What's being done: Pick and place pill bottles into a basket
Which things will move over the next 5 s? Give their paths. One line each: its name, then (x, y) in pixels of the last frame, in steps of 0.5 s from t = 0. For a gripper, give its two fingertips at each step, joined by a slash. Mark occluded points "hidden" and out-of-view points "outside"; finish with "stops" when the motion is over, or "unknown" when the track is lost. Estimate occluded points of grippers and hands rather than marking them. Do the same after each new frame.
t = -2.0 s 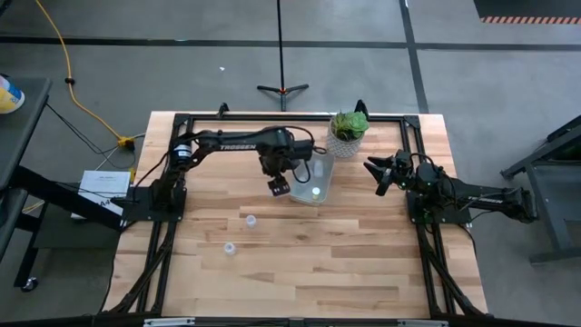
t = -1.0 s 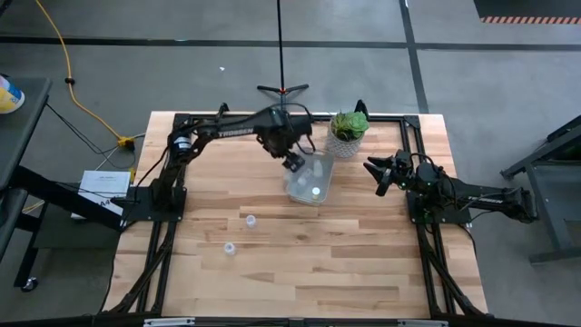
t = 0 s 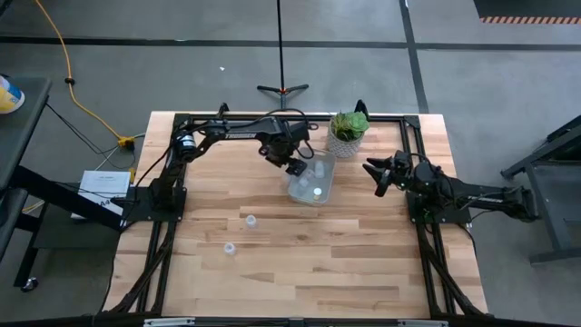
small translucent pill bottle: (286, 177) (286, 177) (286, 177) (286, 179) (282, 174) (286, 161) hidden hidden hidden hidden (310, 167)
robot's left gripper: (280, 166)/(292, 174) (280, 165)/(292, 173) (284, 162)/(296, 171) (282, 168)/(294, 176) (283, 168)/(291, 173) (281, 160)/(288, 165) (308, 141)/(314, 148) (313, 159)/(319, 165) (309, 155)/(315, 163) (308, 154)/(315, 164) (319, 154)/(326, 166)

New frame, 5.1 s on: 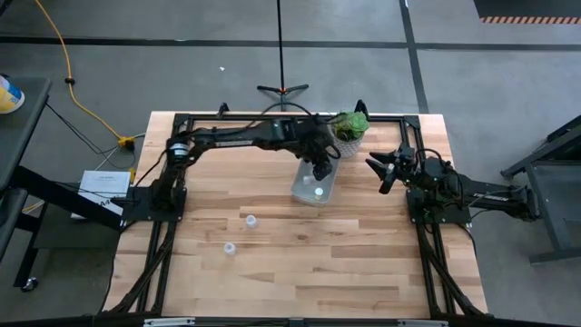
white-capped pill bottle: (251, 221) (251, 221) (251, 221) (251, 221) (251, 221) (251, 221) (251, 221) (251, 221) (252, 221) (272, 201) (289, 182)
robot's left gripper: (326, 155)/(332, 166) (324, 148)/(327, 158) (297, 162)/(300, 168) (268, 184)/(269, 186) (266, 201)/(267, 207) (256, 206)/(258, 221) (253, 211)/(255, 229) (253, 212)/(254, 230) (253, 216)/(255, 228) (273, 198)/(277, 209) (288, 171)/(293, 181)
robot's right gripper: (366, 160)/(369, 154) (366, 161)/(369, 155) (363, 172)/(365, 165) (363, 173)/(364, 166) (363, 174)/(365, 167) (363, 172)/(366, 165) stops

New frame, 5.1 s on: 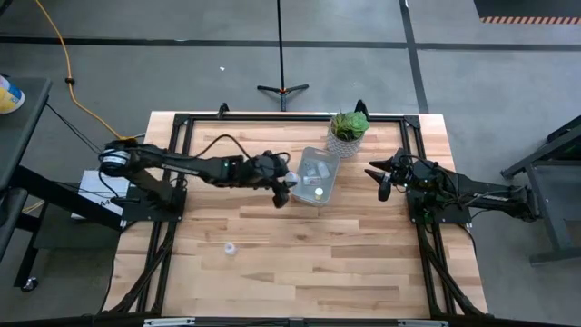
white-capped pill bottle: (291, 179) (302, 183) stops
robot's left gripper: (293, 173)/(297, 183) (306, 182)/(309, 192) (301, 177)/(305, 186) (299, 178)/(302, 188) (298, 176)/(302, 189) (305, 162)/(308, 179) (262, 199)/(265, 216) (236, 231)/(236, 249) (231, 238)/(230, 256) stops

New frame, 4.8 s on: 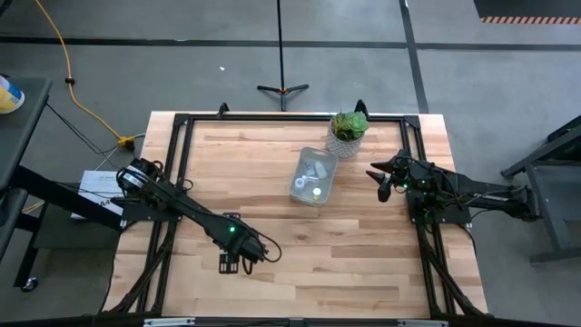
robot's left gripper: (233, 238)/(231, 256) (233, 239)/(232, 255) (233, 241)/(232, 252) (270, 214)/(269, 225) (305, 178)/(304, 188) (307, 177)/(306, 188) (305, 182)/(303, 192) (297, 186)/(295, 196) (298, 182)/(294, 197) (314, 171)/(312, 183) (316, 163)/(316, 166)

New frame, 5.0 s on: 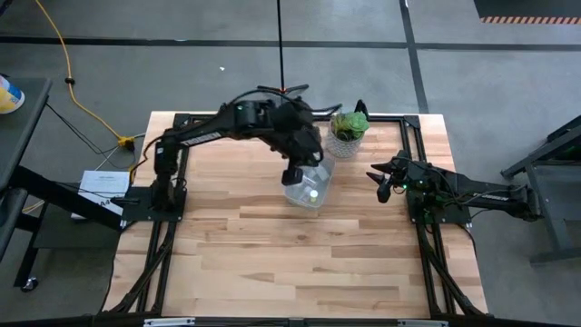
robot's left gripper: (316, 163)/(316, 166) (317, 169)/(317, 171) (250, 171)/(250, 173) (231, 173)/(231, 174) (234, 177)/(234, 178) (231, 177)/(231, 178) stops
robot's right gripper: (367, 173)/(371, 166) (367, 173)/(371, 166) (363, 170)/(366, 163) (362, 176)/(362, 175) (359, 180)/(359, 180) (360, 179)/(360, 179) (360, 172)/(360, 172) stops

